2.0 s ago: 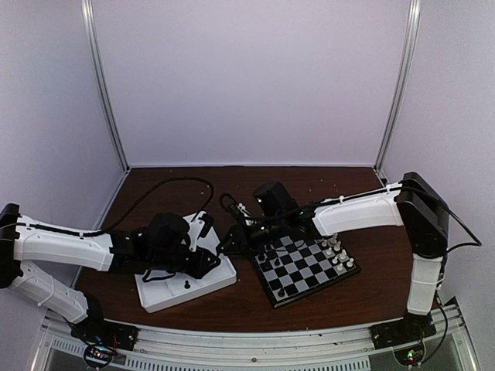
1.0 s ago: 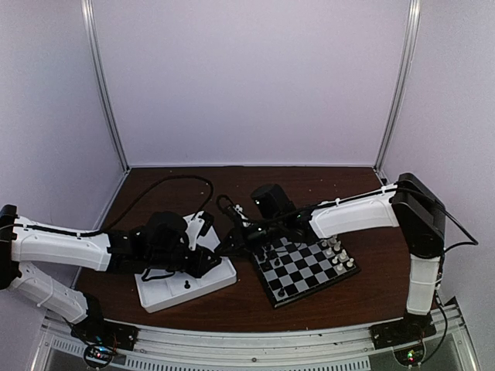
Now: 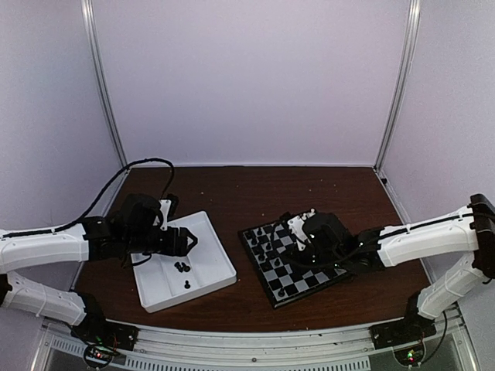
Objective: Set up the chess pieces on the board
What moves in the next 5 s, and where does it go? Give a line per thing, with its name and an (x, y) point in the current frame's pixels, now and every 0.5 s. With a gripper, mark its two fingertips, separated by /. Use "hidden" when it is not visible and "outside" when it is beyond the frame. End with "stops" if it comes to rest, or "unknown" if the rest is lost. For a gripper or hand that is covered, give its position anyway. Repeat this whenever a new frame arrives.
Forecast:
left gripper: (196, 239)/(196, 243) (191, 240)/(191, 244) (192, 240)/(192, 244) (193, 241)/(193, 245) (192, 242)/(192, 246) (190, 244)/(189, 248) (187, 246)/(186, 250) (176, 237)/(170, 241) (173, 238)/(163, 243) (172, 245)/(162, 249) (171, 246)/(164, 250)
right gripper: (282, 254)/(283, 257) (279, 264)/(281, 267) (279, 269)/(282, 272) (279, 269)/(283, 273) (280, 263)/(285, 269) (283, 254)/(287, 261) (286, 245)/(290, 252) (292, 239)/(297, 248) stops

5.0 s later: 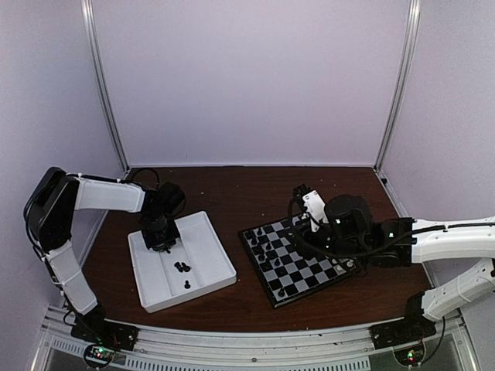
black chess pawn: (168, 249) (168, 249) (175, 241) (182, 234) (187, 238) (189, 239) (189, 240) (189, 240) hidden hidden hidden
left gripper: (171, 247)/(164, 250) (169, 247)/(166, 250) (176, 240)/(173, 242) (183, 233)/(180, 236) (187, 236)/(185, 239) (189, 238)/(186, 241) (189, 237)/(186, 242) (187, 230)/(183, 237) (183, 217)/(179, 224) (179, 223)/(177, 227) (175, 234)/(175, 238)
right gripper: (289, 236)/(295, 245) (285, 239)/(291, 247) (255, 240)/(260, 248) (212, 243)/(217, 249) (195, 243)/(200, 249) (189, 239)/(192, 244) (187, 239)/(190, 243) (208, 244)/(210, 247) (250, 255)/(253, 257) (290, 271)/(293, 273) (291, 279)/(294, 281)

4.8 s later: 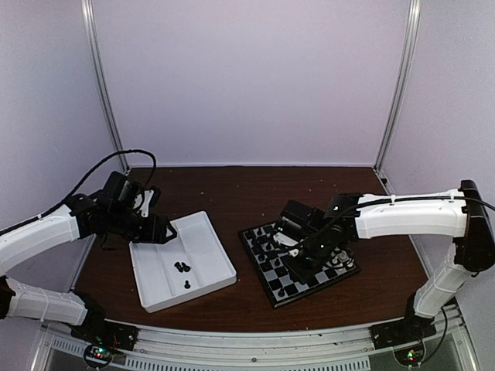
left gripper: (176, 233)/(176, 237) (174, 236)/(173, 239) (173, 237)/(173, 240) (173, 239)/(173, 242) (173, 240)/(173, 243) (173, 241)/(173, 245) (175, 252)/(172, 257) (177, 252)/(171, 257) (178, 251)/(167, 258) (181, 255)/(170, 263) (182, 255)/(173, 262)
right gripper: (295, 278)/(299, 280) (286, 281)/(289, 282) (285, 279)/(288, 281) (284, 279)/(287, 281) (283, 279)/(287, 281) (283, 274)/(289, 278) (287, 254)/(294, 258) (287, 251)/(295, 255) (285, 247)/(293, 252) (284, 245)/(292, 250) (280, 245)/(288, 250)

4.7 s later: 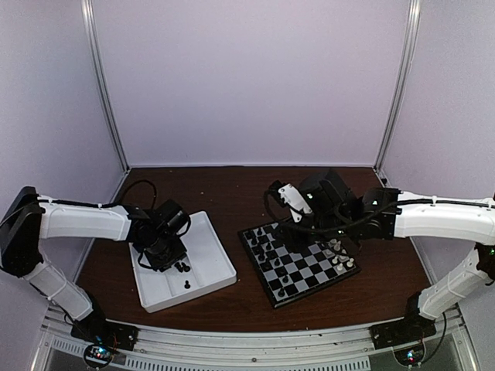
black chess knight: (179, 267) (176, 260) (174, 253) (182, 244) (187, 241) (189, 242) (189, 243) (198, 242) hidden hidden hidden
left gripper: (184, 257)/(173, 266) (180, 253)/(172, 259) (176, 248)/(171, 253) (183, 241)/(179, 245) (188, 238)/(185, 243) (189, 240)/(186, 244) (190, 239)/(186, 246) (190, 231)/(181, 249) (185, 226)/(180, 235) (187, 233)/(186, 237) (186, 238)/(185, 241)
right gripper: (284, 245)/(292, 250) (278, 244)/(285, 250) (271, 244)/(278, 249) (227, 242)/(233, 249) (197, 242)/(202, 249) (188, 242)/(191, 249) (188, 244)/(190, 247) (198, 243)/(200, 247) (248, 253)/(251, 255) (273, 270)/(276, 271) (275, 278)/(279, 279)

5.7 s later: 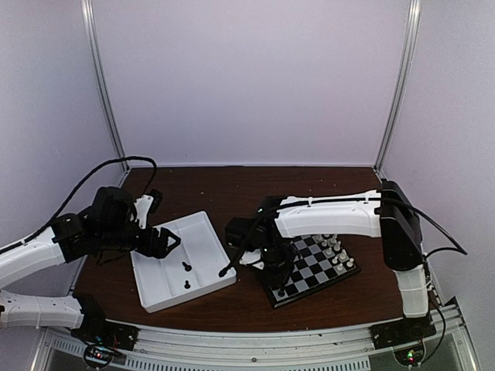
black chess bishop: (186, 267) (186, 267) (186, 267) (186, 267) (186, 267) (186, 267) (186, 267) (186, 267) hidden hidden (179, 253)
left gripper: (180, 240)/(180, 243) (179, 240)/(179, 243) (179, 240)/(178, 243) (181, 247)/(178, 251) (184, 254)/(177, 259) (184, 260)/(175, 266) (185, 263)/(175, 270) (189, 264)/(181, 269) (186, 264)/(180, 268) (182, 263)/(178, 266) (181, 259)/(178, 262)
right gripper: (275, 284)/(278, 284) (272, 284)/(278, 284) (270, 281)/(278, 282) (276, 266)/(284, 268) (282, 251)/(289, 254) (287, 246)/(294, 249) (290, 244)/(298, 248) (291, 245)/(299, 248) (291, 244)/(299, 248) (290, 244)/(297, 247) (269, 251)/(276, 254)

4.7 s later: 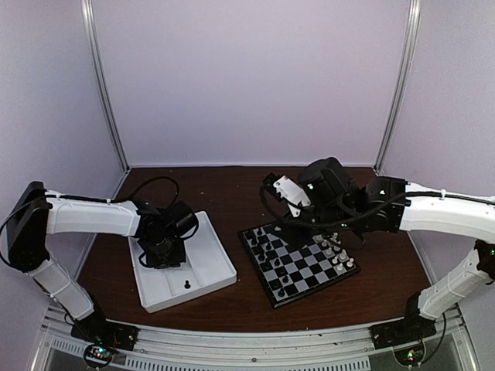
black chess bishop: hidden (183, 253) (205, 255) (210, 257) (210, 256) (210, 256) (210, 257) (227, 258) (262, 260) (270, 264) (269, 269)
left gripper: (180, 263)/(176, 265) (185, 257)/(184, 261) (206, 261)/(205, 264) (212, 261)/(211, 264) (211, 261)/(210, 264) (211, 261)/(210, 264) (211, 262)/(210, 265) (208, 260)/(207, 264) (200, 257)/(199, 260) stops
right gripper: (289, 243)/(297, 247) (249, 253)/(255, 257) (208, 250)/(214, 254) (204, 251)/(210, 254) (205, 253)/(210, 256) (206, 254)/(210, 256) (207, 254)/(210, 256) (225, 254)/(228, 257) (260, 256)/(263, 259) (269, 260)/(272, 263) (267, 265)/(270, 267)

